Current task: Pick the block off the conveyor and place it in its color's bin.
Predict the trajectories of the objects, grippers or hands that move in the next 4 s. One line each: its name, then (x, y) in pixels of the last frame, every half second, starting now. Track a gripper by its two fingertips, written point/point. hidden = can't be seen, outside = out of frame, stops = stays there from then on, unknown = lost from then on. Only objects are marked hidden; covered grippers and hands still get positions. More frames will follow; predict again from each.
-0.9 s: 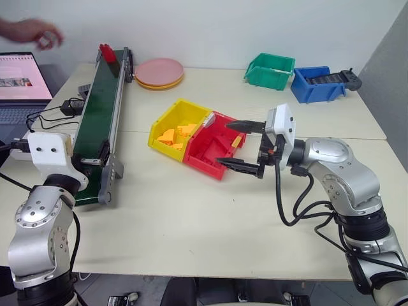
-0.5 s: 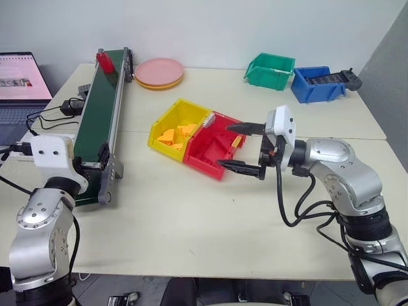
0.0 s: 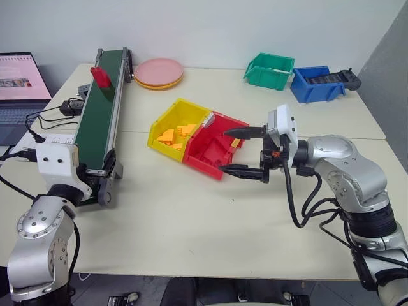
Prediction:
red block: (101, 77) (96, 91) (91, 111) (85, 134) (84, 159) (124, 154) (191, 137) (212, 146) (214, 150)
left gripper: (74, 150)/(113, 149) (66, 155)/(104, 154) (60, 151)/(98, 150) (60, 151)/(98, 151) (70, 158)/(94, 156) (117, 149)/(135, 150) (188, 128)/(205, 137) (207, 122)/(224, 140) (171, 121)/(193, 141)
right gripper: (223, 133)/(217, 167) (224, 130)/(219, 165) (225, 132)/(220, 167) (226, 132)/(222, 169) (226, 134)/(221, 169) (239, 135)/(233, 171) (262, 136)/(253, 173) (269, 139)/(258, 176) (269, 139)/(258, 174)

